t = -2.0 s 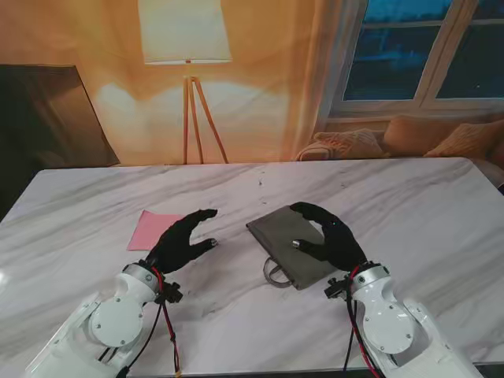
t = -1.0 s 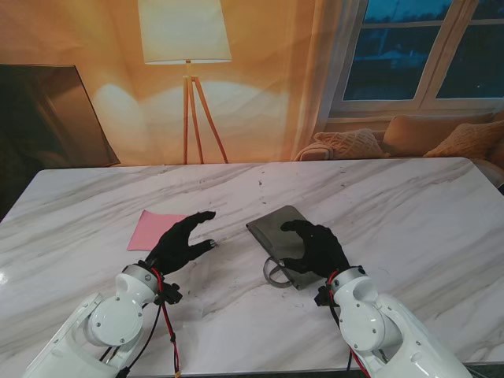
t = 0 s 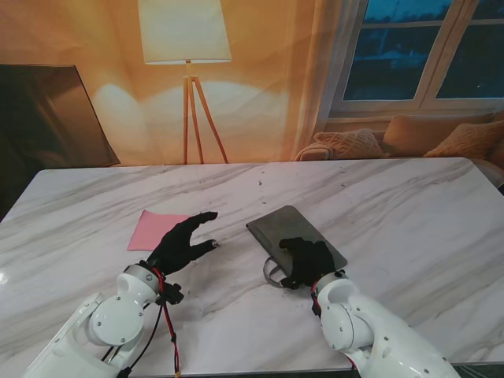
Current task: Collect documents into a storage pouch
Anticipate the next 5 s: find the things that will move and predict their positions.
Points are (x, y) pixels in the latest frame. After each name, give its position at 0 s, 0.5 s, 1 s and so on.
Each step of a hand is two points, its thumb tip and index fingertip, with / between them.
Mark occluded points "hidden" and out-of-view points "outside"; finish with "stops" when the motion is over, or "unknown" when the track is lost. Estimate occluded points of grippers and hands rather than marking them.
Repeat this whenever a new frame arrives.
grey zipper pouch: (296, 246) (296, 246) (296, 246) (297, 246) (298, 246) (297, 243) (297, 237) (291, 236) (278, 241) (264, 246) (258, 248)
left robot hand: (217, 244)/(217, 214) (218, 244)/(218, 215) (218, 244)/(218, 215) (218, 245)/(219, 217) (218, 245)/(219, 218) (218, 245)/(219, 218) (219, 244)/(220, 219) (222, 245)/(224, 221) (229, 248)/(233, 226) (236, 250)/(242, 232) (244, 255)/(250, 242)
right robot hand: (281, 283)/(280, 244) (281, 282)/(280, 243) (286, 285)/(284, 245) (294, 287)/(292, 246) (295, 289)/(290, 247) (299, 279)/(292, 241) (303, 266)/(298, 237) (302, 257)/(298, 234) (293, 254)/(289, 232) (285, 252)/(281, 229) (282, 250)/(277, 228)

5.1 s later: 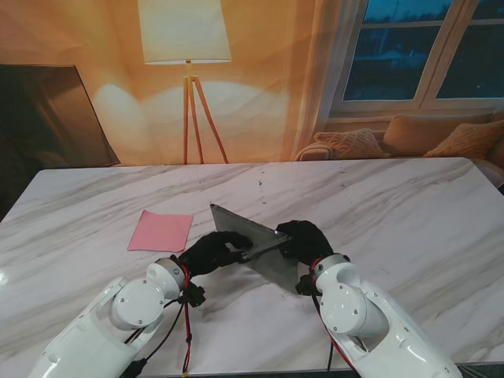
grey zipper pouch: (258, 248) (259, 247) (257, 250) (257, 254) (254, 256) (253, 256) (252, 254) (253, 254) (248, 254) stops
left robot hand: (246, 256)/(251, 245) (248, 268)/(250, 249) (243, 255)/(246, 241) (232, 244)/(238, 234) (224, 231)/(233, 225) (212, 226)/(220, 221) (198, 223)/(206, 218) (173, 222)/(182, 217) (149, 222)/(157, 217) (144, 227)/(149, 220) (153, 237)/(153, 227)
right robot hand: (282, 250)/(277, 228) (281, 247)/(277, 226) (279, 250)/(276, 231) (276, 259)/(276, 239) (272, 258)/(276, 238) (274, 256)/(279, 237) (277, 254)/(282, 236) (280, 253)/(285, 235) (280, 250)/(287, 232) stops

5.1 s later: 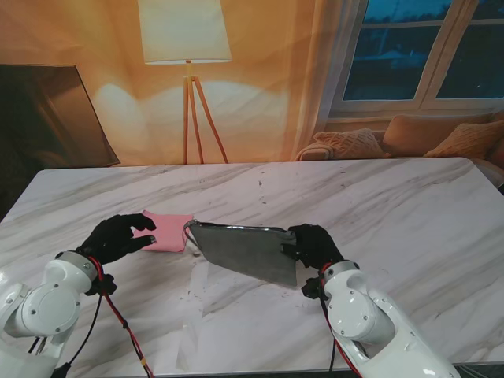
grey zipper pouch: (246, 252) (246, 254) (247, 253) (247, 254) (247, 256) (247, 259) (244, 263) stops
left robot hand: (154, 239)/(154, 228) (167, 247)/(168, 219) (190, 252)/(189, 226) (197, 247)/(194, 220) (196, 242)/(196, 214) (200, 242)/(205, 219) (202, 240)/(206, 228) (203, 236)/(207, 224) (204, 235)/(209, 223) stops
right robot hand: (282, 248)/(289, 230) (281, 250)/(288, 232) (282, 253)/(289, 234) (281, 254)/(288, 236) (280, 257)/(286, 239) (280, 260)/(285, 241) (279, 259)/(281, 241) (277, 260)/(270, 245) (271, 261)/(260, 246) (269, 263)/(260, 251) (273, 270)/(267, 251)

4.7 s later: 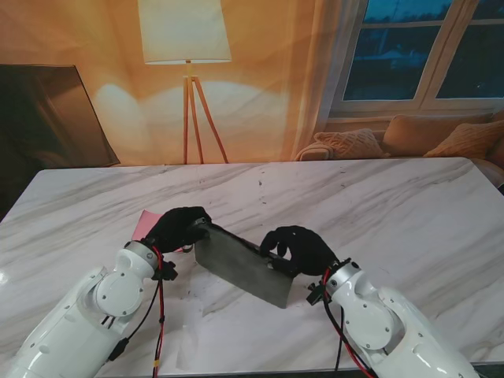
grey zipper pouch: (243, 264) (241, 262) (240, 261) (239, 259) (255, 252) (268, 247) (265, 251) stops
left robot hand: (206, 233)/(210, 220) (204, 231)/(208, 219) (203, 230)/(207, 218) (204, 227)/(208, 216) (211, 229)/(215, 216) (216, 231)/(219, 218) (185, 226)/(189, 215) (156, 226)/(159, 213) (143, 228)/(141, 211) (143, 226)/(135, 208) (149, 227)/(137, 211)
right robot hand: (269, 265)/(261, 253) (276, 274)/(272, 250) (279, 278)/(273, 252) (280, 273)/(274, 251) (296, 258)/(289, 239) (308, 247)/(298, 232) (305, 253)/(297, 237) (303, 257)/(295, 240) stops

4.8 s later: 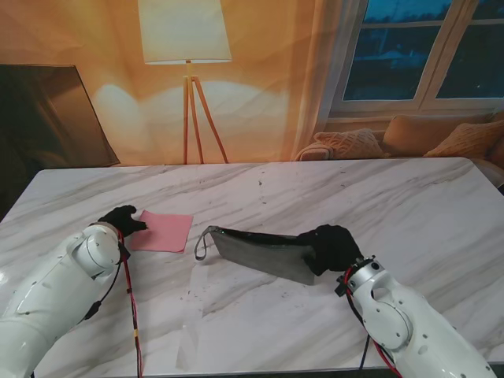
pink paper sheet: (161, 232) (164, 234) (168, 236) (169, 237) (170, 238) (174, 239) (176, 239) (178, 239) (178, 239) (180, 240) (183, 241)
left robot hand: (147, 227)/(135, 209) (151, 227)/(139, 213) (154, 227)/(143, 217) (155, 227)/(145, 217) (154, 229)/(146, 218) (158, 228)/(152, 217) (158, 228)/(155, 217) (162, 228)/(157, 218) (164, 228)/(159, 218) (166, 229)/(162, 219) (168, 230)/(166, 218)

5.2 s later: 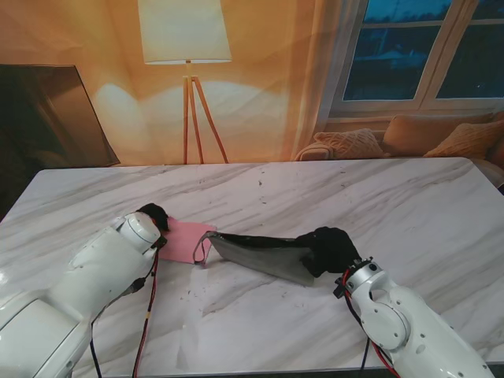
grey zipper pouch: (263, 256) (263, 257) (263, 257) (263, 258) (260, 255) (257, 250) stops
pink paper sheet: (184, 241) (179, 243) (182, 240) (182, 236) (175, 231) (166, 224) (160, 208) (164, 194) (188, 176) (215, 173) (232, 182)
left robot hand: (169, 230)/(167, 217) (171, 227)/(172, 213) (169, 222)/(171, 211) (167, 216)/(169, 207) (158, 208)/(160, 199) (150, 198)/(154, 191) (143, 182)/(146, 175) (145, 167)/(147, 161) (166, 149)/(168, 142) (192, 146)/(194, 139) (209, 155)/(211, 148)
right robot hand: (301, 259)/(294, 242) (300, 259)/(294, 242) (300, 260)/(293, 243) (299, 260)/(293, 243) (297, 256)/(291, 238) (294, 249)/(288, 230) (293, 250)/(288, 231) (291, 252)/(286, 232) (287, 253)/(283, 233) stops

